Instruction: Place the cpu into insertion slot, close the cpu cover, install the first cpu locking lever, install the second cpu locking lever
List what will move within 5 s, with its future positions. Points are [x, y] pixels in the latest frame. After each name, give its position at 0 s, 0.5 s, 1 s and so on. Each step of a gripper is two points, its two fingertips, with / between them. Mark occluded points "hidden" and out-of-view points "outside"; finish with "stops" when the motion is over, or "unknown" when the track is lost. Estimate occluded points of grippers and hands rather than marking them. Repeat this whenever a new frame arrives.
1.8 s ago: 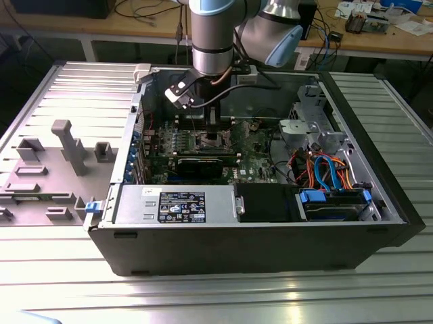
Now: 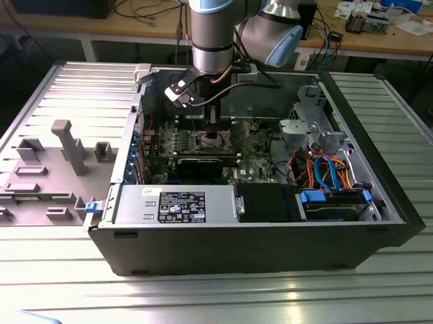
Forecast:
gripper: [212, 137]/[212, 137] [212, 134]/[212, 134] [212, 133]/[212, 133] [212, 133]/[212, 133] [209, 133]/[209, 133] [209, 132]/[209, 132] [209, 131]/[209, 130] stops

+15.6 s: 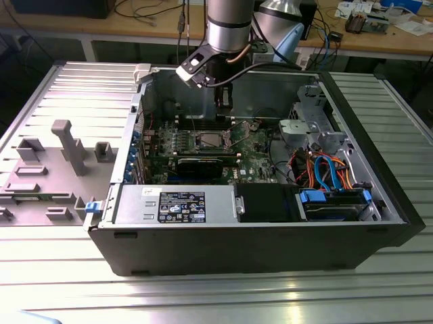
gripper: [219, 121]/[219, 121] [220, 121]/[220, 121] [222, 121]/[222, 121] [225, 121]/[225, 121] [227, 121]/[227, 121] [227, 121]/[227, 121] [227, 121]/[227, 121] [227, 121]/[227, 121] [228, 121]/[227, 121] [229, 121]/[229, 121] [234, 121]/[234, 121]

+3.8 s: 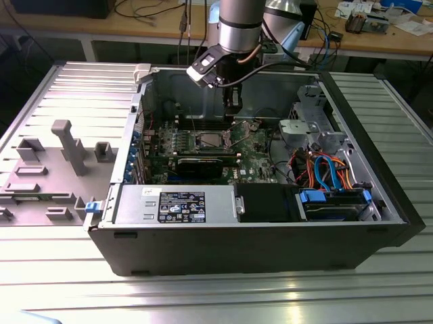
gripper: [227, 121]/[227, 121] [228, 121]/[228, 121] [232, 121]/[232, 121] [237, 121]/[236, 121] [240, 121]/[240, 121] [243, 121]/[243, 121] [243, 121]/[243, 121] [248, 122]/[248, 122] [252, 124]/[252, 124] [255, 126]/[255, 126] [255, 128]/[255, 128]

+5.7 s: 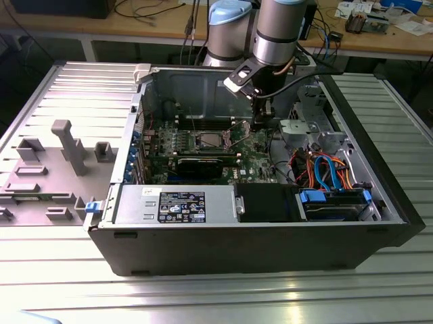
gripper: [255, 128]/[255, 128] [254, 128]/[254, 128] [252, 128]/[252, 128] [251, 128]/[251, 128] [251, 128]/[251, 128] [251, 127]/[251, 127] [249, 126]/[249, 126] [248, 126]/[248, 126] stops

